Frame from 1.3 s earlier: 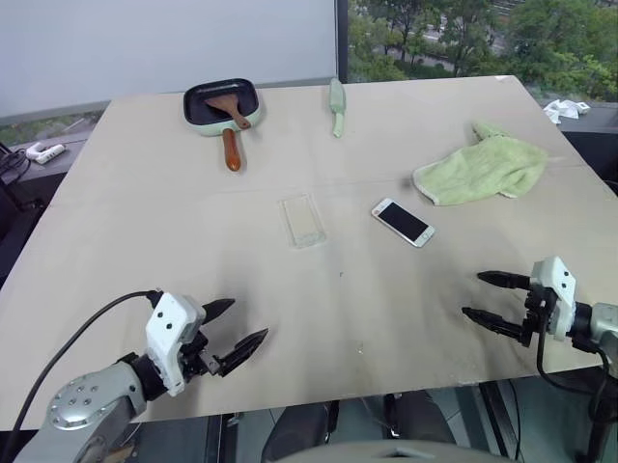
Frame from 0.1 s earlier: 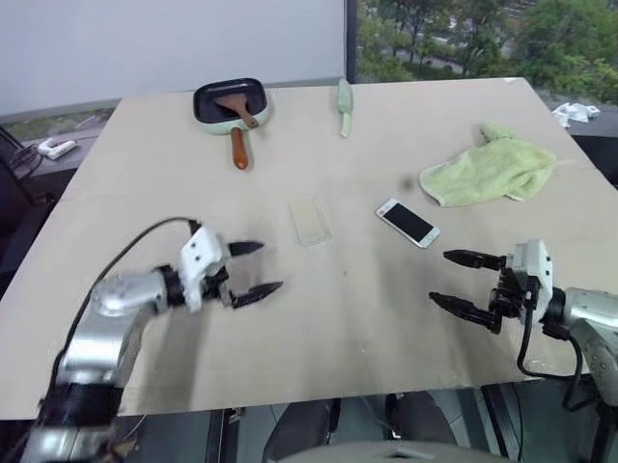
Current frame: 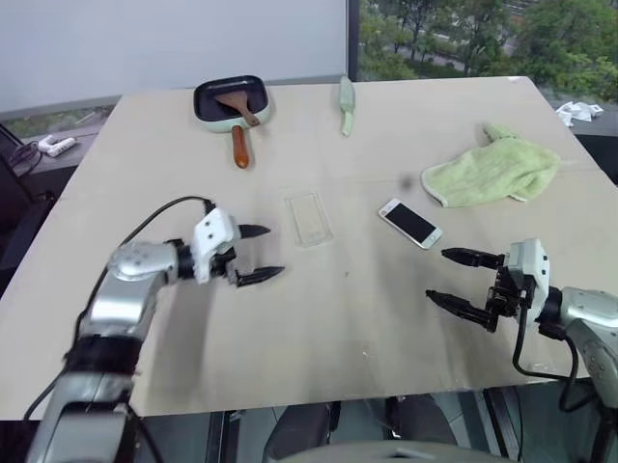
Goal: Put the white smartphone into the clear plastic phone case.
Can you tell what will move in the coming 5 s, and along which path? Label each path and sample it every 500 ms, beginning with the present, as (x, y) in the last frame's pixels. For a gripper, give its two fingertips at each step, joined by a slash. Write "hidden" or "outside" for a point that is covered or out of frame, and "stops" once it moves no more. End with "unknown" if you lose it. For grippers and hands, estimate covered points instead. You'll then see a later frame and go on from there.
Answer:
clear plastic phone case: (309, 219) (305, 219) (301, 219) (300, 225) (321, 251) (335, 270) (333, 273) stops
white smartphone: (410, 224) (407, 222) (404, 221) (402, 220) (401, 220) (403, 220) (403, 220) (400, 220) (398, 220) (370, 247) (358, 257)
left gripper: (286, 267)/(271, 230) (291, 258)/(281, 232) (297, 249)/(291, 235) (307, 247)/(306, 243) (344, 267)/(342, 263) (372, 286)/(365, 262) (332, 284)/(315, 243) (278, 285)/(256, 245) (283, 284)/(260, 240) (265, 283)/(246, 244) (279, 286)/(266, 253)
right gripper: (425, 291)/(440, 252) (428, 289)/(446, 251) (430, 287)/(451, 250) (432, 287)/(455, 250) (431, 295)/(451, 255) (431, 299)/(449, 257) (418, 272)/(438, 237) (401, 239)/(423, 214) (400, 238)/(415, 215) (382, 267)/(385, 232) (373, 274)/(372, 239)

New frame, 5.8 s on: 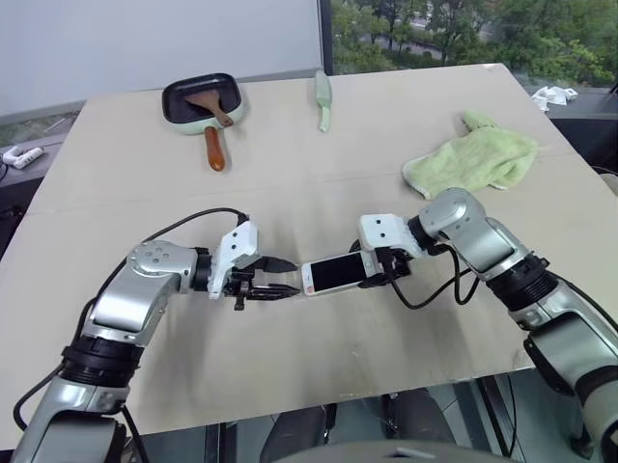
left gripper: (301, 290)/(298, 267) (317, 287)/(315, 283) (319, 277)/(317, 273) (317, 274)/(315, 270) (316, 274)/(314, 270) (316, 275)/(314, 271) (317, 277)/(315, 273) (318, 276)/(316, 272) (312, 270)/(310, 266) (302, 260)/(301, 257) (280, 274)/(279, 270)
right gripper: (358, 286)/(351, 249) (354, 287)/(348, 250) (356, 287)/(348, 250) (357, 289)/(351, 251) (366, 284)/(360, 249) (387, 262)/(387, 251) (386, 277)/(386, 273) (376, 293)/(376, 289) (381, 287)/(381, 283) (397, 276)/(397, 272) (401, 264)/(401, 260)

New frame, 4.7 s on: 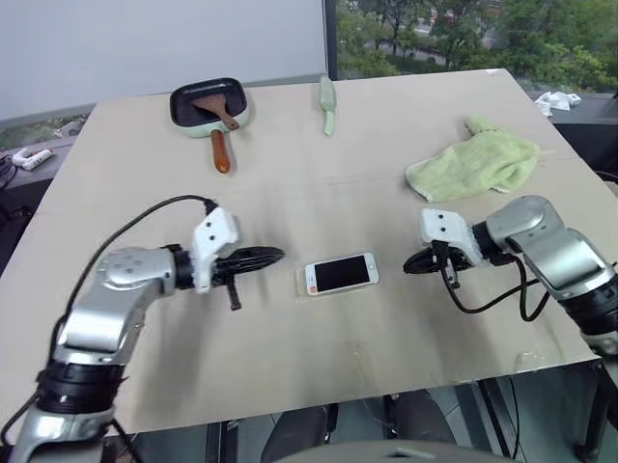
clear plastic phone case: (331, 277) (336, 276) (338, 275) (343, 274) (345, 275) (344, 276) stops
left gripper: (285, 255)/(284, 251) (276, 287)/(275, 283) (294, 281)/(292, 277) (305, 279)/(303, 275) (309, 278)/(307, 274) (307, 277)/(305, 274) (303, 277)/(302, 273) (315, 278)/(313, 275) (323, 281)/(321, 277) (320, 283)/(318, 279) (319, 284)/(317, 281)
right gripper: (404, 270)/(404, 266) (400, 259)/(400, 256) (397, 263)/(397, 259) (390, 267)/(390, 263) (381, 272)/(381, 267) (388, 267)/(388, 263) (398, 260)/(398, 256) (388, 259)/(388, 255) (373, 265)/(373, 262) (369, 272)/(369, 268) (368, 275)/(368, 271)

